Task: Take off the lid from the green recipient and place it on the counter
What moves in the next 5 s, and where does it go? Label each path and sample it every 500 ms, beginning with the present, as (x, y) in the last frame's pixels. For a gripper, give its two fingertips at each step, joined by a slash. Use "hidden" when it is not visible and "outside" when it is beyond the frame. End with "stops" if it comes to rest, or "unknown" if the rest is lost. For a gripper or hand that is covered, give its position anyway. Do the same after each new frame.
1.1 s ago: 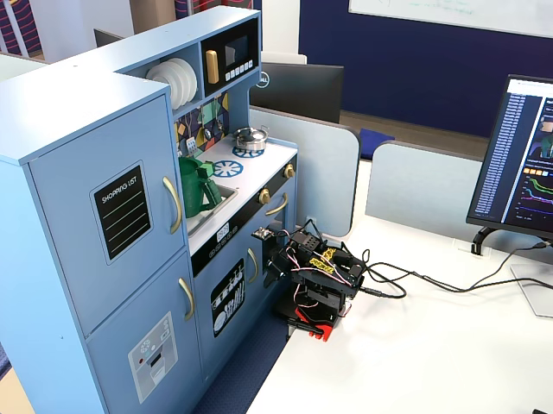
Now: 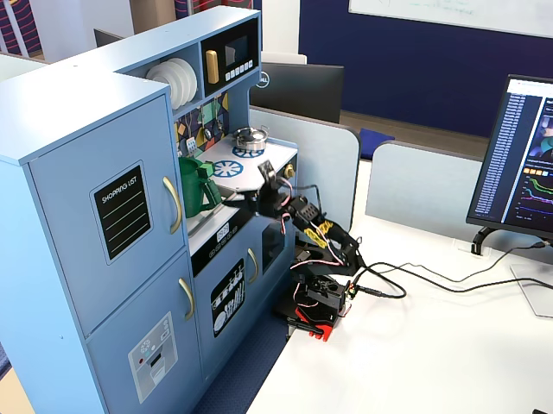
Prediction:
green lid: (191, 168) (191, 168) (191, 168) (191, 168) (188, 161) (217, 147) (243, 163) (240, 174) stops
black gripper: (223, 203)/(236, 192) (204, 182)/(215, 167) (194, 178)/(206, 162) (195, 173)/(201, 167) (193, 164)/(198, 160) (227, 151)/(234, 147) (249, 165)/(257, 163) (246, 175)/(255, 173) (240, 174)/(255, 171) (241, 202)/(259, 206) (249, 251)/(264, 267)

